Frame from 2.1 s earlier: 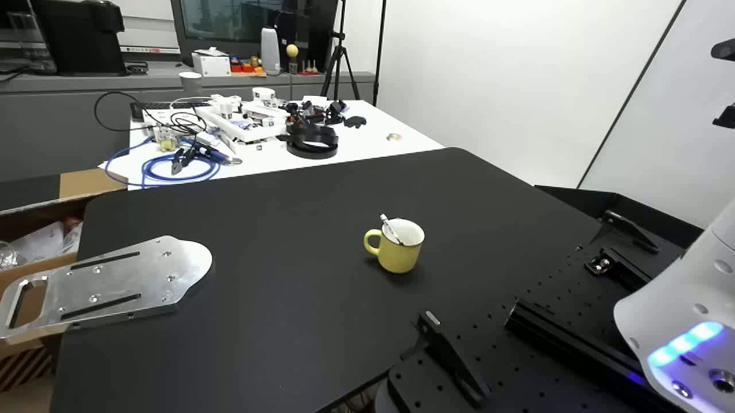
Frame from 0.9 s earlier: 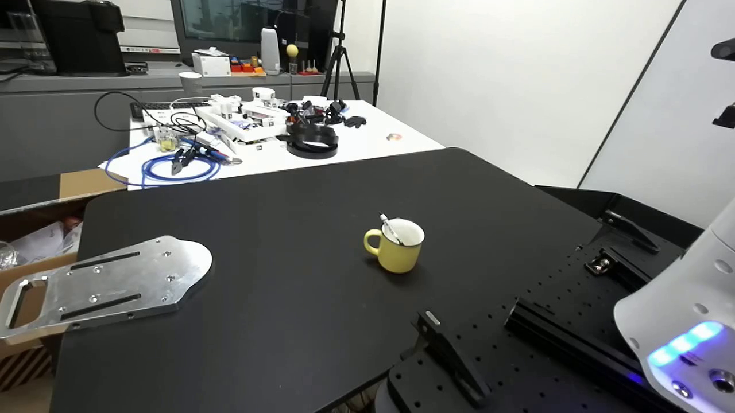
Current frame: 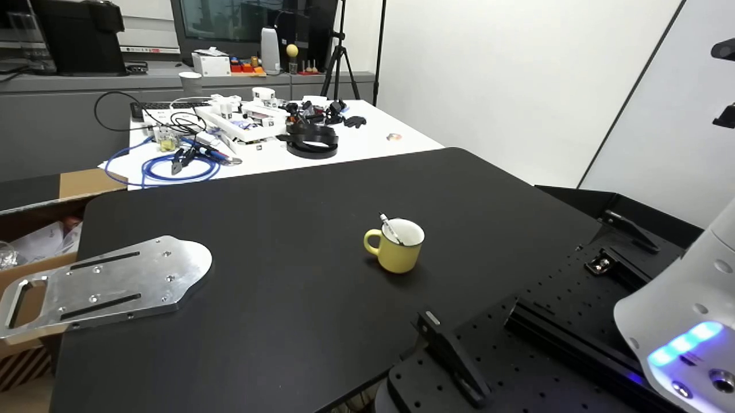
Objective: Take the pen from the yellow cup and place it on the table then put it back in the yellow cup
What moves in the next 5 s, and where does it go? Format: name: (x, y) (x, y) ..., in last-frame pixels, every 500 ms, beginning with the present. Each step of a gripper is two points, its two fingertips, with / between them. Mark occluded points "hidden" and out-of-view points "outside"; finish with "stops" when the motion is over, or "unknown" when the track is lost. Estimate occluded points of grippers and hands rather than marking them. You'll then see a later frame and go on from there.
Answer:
gripper: outside (439, 22)/(428, 17) (386, 45)/(370, 42) (364, 80)/(341, 78) (385, 119)/(367, 126) (413, 135)/(400, 148) (414, 135)/(399, 148) (415, 146)/(403, 162) (410, 164)/(398, 181) (400, 175)/(387, 193) (399, 188)/(383, 207)

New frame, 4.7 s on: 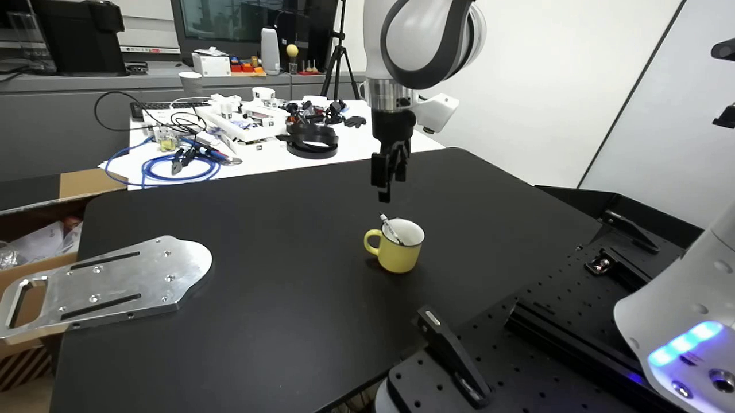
white and black pen: (396, 237) (396, 237) (396, 237) (397, 236) (399, 236) (401, 214) (401, 178) (403, 164) (393, 168) (383, 173) (377, 180)
gripper: (398, 180)/(384, 199) (398, 195)/(381, 214) (393, 206)/(375, 223) (386, 216)/(377, 225) (386, 217)/(382, 220) (392, 197)/(388, 200) (392, 151)/(388, 154) (398, 139)/(394, 141) (390, 142)/(386, 144) (377, 150)/(373, 152) (371, 162)/(367, 164)

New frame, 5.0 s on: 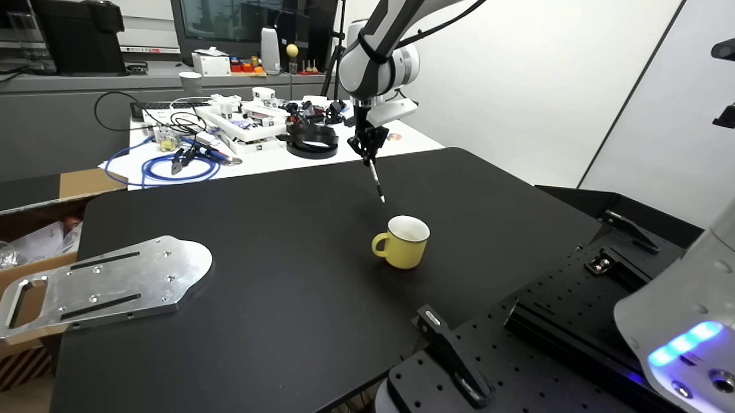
white and black pen: (377, 180) (383, 196) (379, 206) stops
gripper: (371, 162)/(367, 164) (373, 181)/(369, 182) (376, 192)/(370, 195) (384, 189)/(367, 197) (405, 183)/(392, 195) (430, 191)/(421, 206) (435, 192)/(425, 206) (435, 195)/(423, 209) (435, 195)/(423, 209) (429, 192)/(418, 206) (416, 195)/(404, 209)

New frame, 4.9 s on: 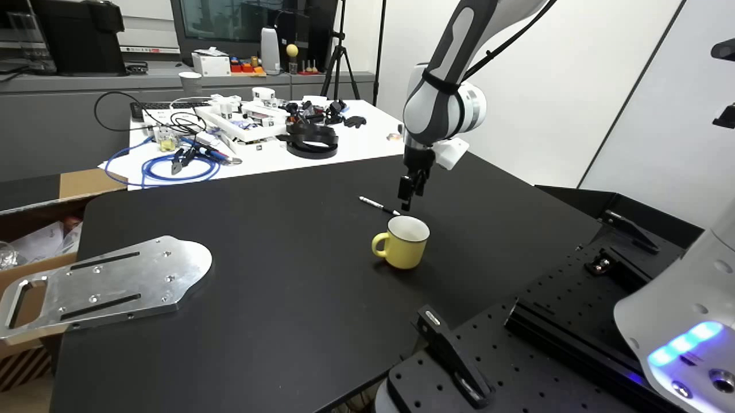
white and black pen: (379, 206) (379, 206) (379, 206) (381, 206) (383, 205) (385, 198) (390, 191) (397, 186) (403, 180) (395, 171) (403, 171)
gripper: (418, 194)/(406, 208) (409, 201)/(393, 214) (403, 207)/(387, 218) (394, 209)/(388, 213) (393, 209)/(390, 210) (395, 201)/(393, 202) (404, 192)/(402, 193) (416, 186)/(414, 186) (416, 179)/(415, 178) (407, 165)/(405, 164) (417, 165)/(415, 165)

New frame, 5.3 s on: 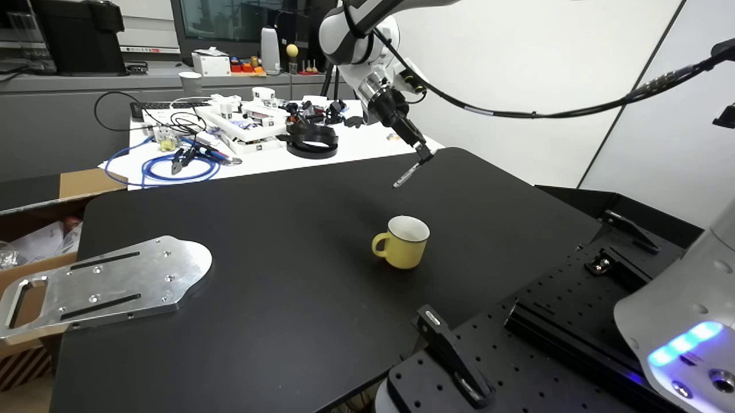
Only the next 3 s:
white and black pen: (415, 169) (426, 167) (430, 176) (431, 191) (426, 209) (417, 228) (415, 231)
gripper: (429, 159)/(427, 159) (439, 156)/(437, 156) (442, 166)/(440, 165) (445, 178)/(444, 178) (438, 196)/(438, 195) (430, 206)/(429, 206) (421, 196)/(417, 195)

